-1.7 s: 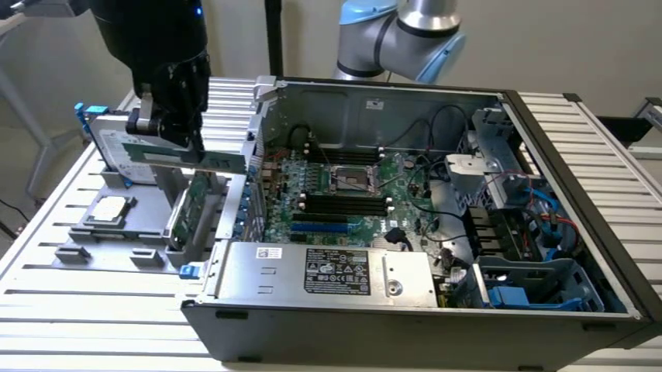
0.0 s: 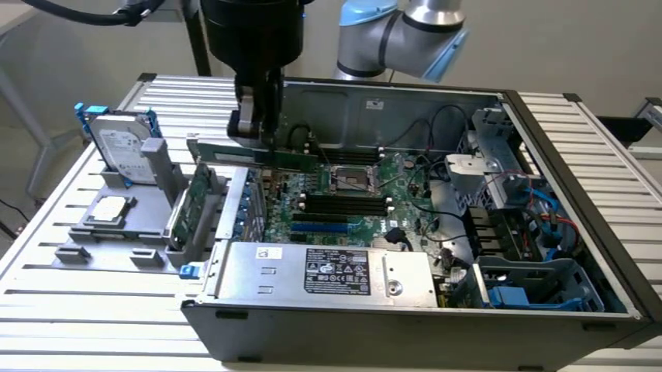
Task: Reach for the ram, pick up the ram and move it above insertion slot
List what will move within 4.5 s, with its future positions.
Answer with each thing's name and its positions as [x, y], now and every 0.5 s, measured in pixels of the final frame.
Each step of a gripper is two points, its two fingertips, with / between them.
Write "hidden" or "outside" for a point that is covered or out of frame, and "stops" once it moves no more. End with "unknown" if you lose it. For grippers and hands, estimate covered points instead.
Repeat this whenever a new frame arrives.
green RAM stick: [258, 158] [278, 158] [294, 156] [305, 149] [316, 143] [327, 137] [337, 132] [339, 128] [342, 124] [344, 121]
gripper: [278, 158]/[277, 160] [298, 158]/[298, 160] [319, 158]/[319, 160] [337, 155]/[337, 158] [346, 148]/[346, 150] [351, 140]/[351, 142] [353, 132]/[353, 134] [355, 126]/[355, 128] [357, 122]/[357, 124] [359, 121]/[359, 123]

